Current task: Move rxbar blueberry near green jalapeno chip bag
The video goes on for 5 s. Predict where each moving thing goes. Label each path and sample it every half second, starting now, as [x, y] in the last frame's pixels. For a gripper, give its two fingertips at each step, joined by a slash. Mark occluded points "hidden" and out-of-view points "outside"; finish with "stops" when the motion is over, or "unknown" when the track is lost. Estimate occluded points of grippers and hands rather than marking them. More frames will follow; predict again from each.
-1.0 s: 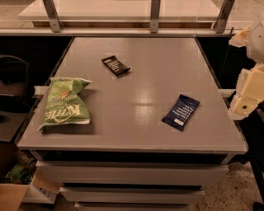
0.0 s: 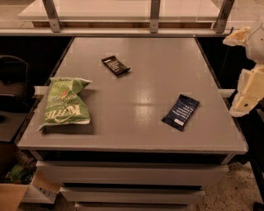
dark blue RXBAR snack bar: [181, 113] [181, 113] [181, 113] [181, 113] [181, 113] [181, 113] [181, 113] [178, 110] [168, 104] [168, 101] [167, 96]
robot gripper with cream fingers: [223, 42]/[232, 115] [201, 61]/[225, 127] [186, 76]/[222, 138] [180, 77]/[218, 137] [163, 80]/[209, 134] [152, 84]/[200, 129] [150, 91]/[194, 125] [157, 99]/[190, 121] [159, 99]/[175, 111] [159, 96]/[174, 109] [158, 91]/[174, 104]

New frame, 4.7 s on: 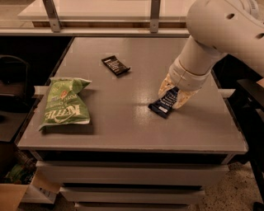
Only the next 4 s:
dark blue RXBAR snack bar: [168, 100] [166, 94] [155, 92] [135, 94] [124, 95] [116, 95] [109, 95] [113, 99] [114, 106]
robot gripper with cream fingers: [160, 96]/[174, 108] [158, 89]/[174, 102] [146, 86]/[165, 99] [126, 89]/[147, 101] [114, 90]/[136, 101] [106, 90]/[128, 100] [99, 91]/[120, 100] [96, 88]/[129, 101] [78, 75]/[144, 100]

